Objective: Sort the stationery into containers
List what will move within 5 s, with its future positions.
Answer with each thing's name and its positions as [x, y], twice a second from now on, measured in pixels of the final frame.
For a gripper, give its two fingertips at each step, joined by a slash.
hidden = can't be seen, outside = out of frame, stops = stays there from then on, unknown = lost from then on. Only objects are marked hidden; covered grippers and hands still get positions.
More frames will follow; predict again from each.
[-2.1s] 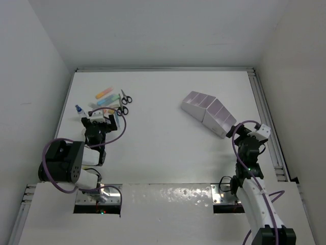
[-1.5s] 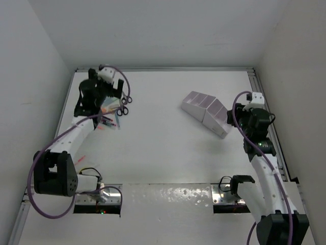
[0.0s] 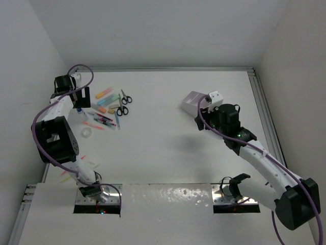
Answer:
clear bottle with blue cap: [81, 113] [81, 113] [81, 112] [90, 99] [154, 74] [186, 85] hidden hidden hidden hidden hidden
robot's left gripper: [71, 106]/[88, 105] [76, 111]/[87, 111] [79, 111]/[85, 111] [75, 90]/[81, 89] [157, 71]/[162, 74] [187, 82]/[191, 86] [204, 91]/[207, 95] [206, 97]/[209, 101] [207, 87]/[215, 98] [153, 67]/[156, 68] [129, 96]/[132, 97]
robot's right gripper: [195, 118]/[206, 114] [198, 119]/[209, 115] [200, 118]/[212, 114] [204, 116]/[215, 112] [217, 113]/[229, 113] [219, 120]/[231, 120] [219, 122]/[232, 122] [220, 127]/[233, 126] [220, 128]/[234, 127] [210, 120]/[218, 119] [195, 123]/[201, 120]

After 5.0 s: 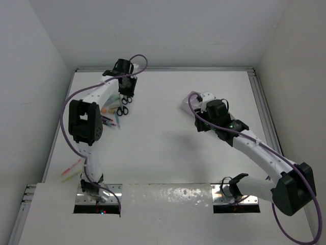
small black scissors: [126, 97] [126, 97] [126, 97] [126, 96] [126, 95] [128, 96] [130, 99] [130, 99] [135, 98] [145, 96] [154, 96]
robot's left gripper: [130, 95]/[132, 96] [125, 93]/[126, 93] [122, 96]/[123, 97] [122, 98]/[124, 98] [123, 97]/[126, 98] [125, 98]/[127, 99] [126, 100]/[131, 103] [127, 102]/[131, 103] [129, 100]/[129, 100] [131, 97]/[132, 97] [151, 96]/[151, 96]
robot's right gripper: [196, 123]/[202, 121] [192, 124]/[199, 122] [191, 122]/[199, 120] [193, 123]/[201, 120] [194, 123]/[203, 120] [195, 124]/[204, 120] [195, 124]/[204, 120] [196, 124]/[205, 120] [197, 123]/[207, 119] [189, 123]/[198, 116] [167, 117]/[173, 105]

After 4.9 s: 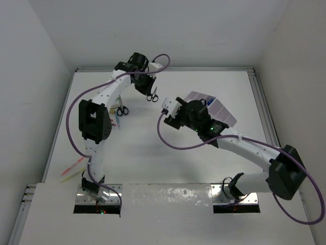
small black scissors: [153, 95] [159, 101] [160, 103] hidden hidden hidden [221, 93] hidden hidden [216, 111] [216, 111]
robot's left gripper: [150, 95]/[150, 95] [156, 102]/[157, 103] [157, 103]/[158, 104] [157, 103]/[158, 103] [156, 101]/[160, 105] [153, 91]/[160, 96] [127, 83]/[137, 86] [122, 95]/[133, 97] [120, 98]/[129, 100] [122, 106]/[126, 108] [122, 99]/[125, 103]
robot's right gripper: [168, 117]/[175, 105] [158, 117]/[161, 104] [156, 109]/[158, 99] [158, 104]/[158, 104] [159, 105]/[159, 104] [170, 101]/[170, 100] [225, 89]/[226, 89] [226, 98]/[226, 98] [219, 101]/[220, 101] [216, 97]/[225, 99] [214, 100]/[224, 102]

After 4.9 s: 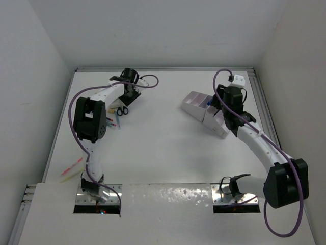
large black scissors: [122, 106] [121, 106] [121, 106] [120, 106] [120, 106] [120, 106] [120, 106] [123, 105] [130, 103] [133, 98] [153, 90]
robot's left gripper: [124, 101]/[127, 105] [128, 105]/[129, 109] [127, 106]/[129, 110] [124, 106]/[125, 110] [125, 103]/[126, 106] [121, 110]/[123, 111] [120, 112]/[122, 113] [123, 111]/[124, 112] [129, 103]/[130, 104] [130, 91]/[131, 92] [147, 86]/[146, 87]
robot's right gripper: [214, 96]/[224, 98] [215, 102]/[224, 104] [217, 103]/[228, 104] [218, 105]/[228, 107] [218, 106]/[228, 108] [217, 108]/[228, 109] [217, 108]/[228, 109] [218, 108]/[228, 109] [204, 109]/[214, 106] [185, 81]/[194, 78] [181, 84]/[189, 80]

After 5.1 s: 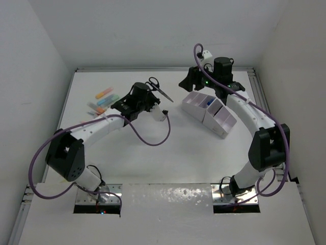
large black scissors: [159, 88] [162, 95] [164, 95] [173, 94] [216, 92] hidden hidden hidden hidden [215, 110] hidden
robot's left gripper: [149, 88]/[149, 89] [154, 94]/[154, 94] [156, 94]/[155, 95] [159, 90]/[149, 104] [138, 88]/[147, 105] [123, 104]/[139, 112] [119, 102]/[136, 109] [119, 99]/[136, 106] [119, 98]/[136, 104] [104, 102]/[117, 103] [77, 115]/[91, 115]
robot's right gripper: [180, 84]/[187, 81] [164, 89]/[171, 83] [157, 90]/[161, 86] [170, 84]/[170, 84] [221, 77]/[222, 78] [239, 86]/[240, 87] [230, 94]/[230, 94] [225, 97]/[227, 98] [220, 89]/[232, 95] [204, 80]/[209, 79] [189, 106]/[197, 102]

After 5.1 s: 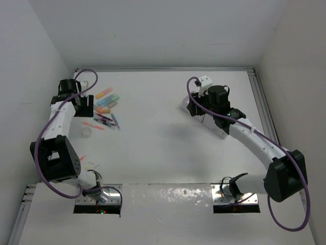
thin pink highlighter pen: [73, 165] [73, 165] [73, 165] [73, 165] [71, 163] hidden [57, 129] [57, 130] [58, 136] [58, 129] [72, 132]
thin yellow highlighter pen: [74, 174] [74, 174] [74, 174] [74, 174] hidden [93, 179] stops
robot's left gripper: [77, 115]/[91, 116] [75, 146]/[86, 151] [72, 162]/[80, 164] [70, 164]/[76, 166] [70, 164]/[75, 165] [69, 161]/[71, 161] [59, 136]/[61, 136] [59, 134]/[60, 133] [58, 144]/[60, 144] [59, 132]/[61, 132] [70, 140]/[72, 140]
robot's right gripper: [188, 106]/[197, 103] [179, 109]/[187, 105] [168, 111]/[176, 106] [168, 113]/[176, 107] [170, 113]/[179, 106] [171, 119]/[179, 113] [169, 122]/[177, 117] [161, 128]/[169, 123] [157, 142]/[164, 137] [143, 131]/[151, 127] [135, 129]/[143, 127]

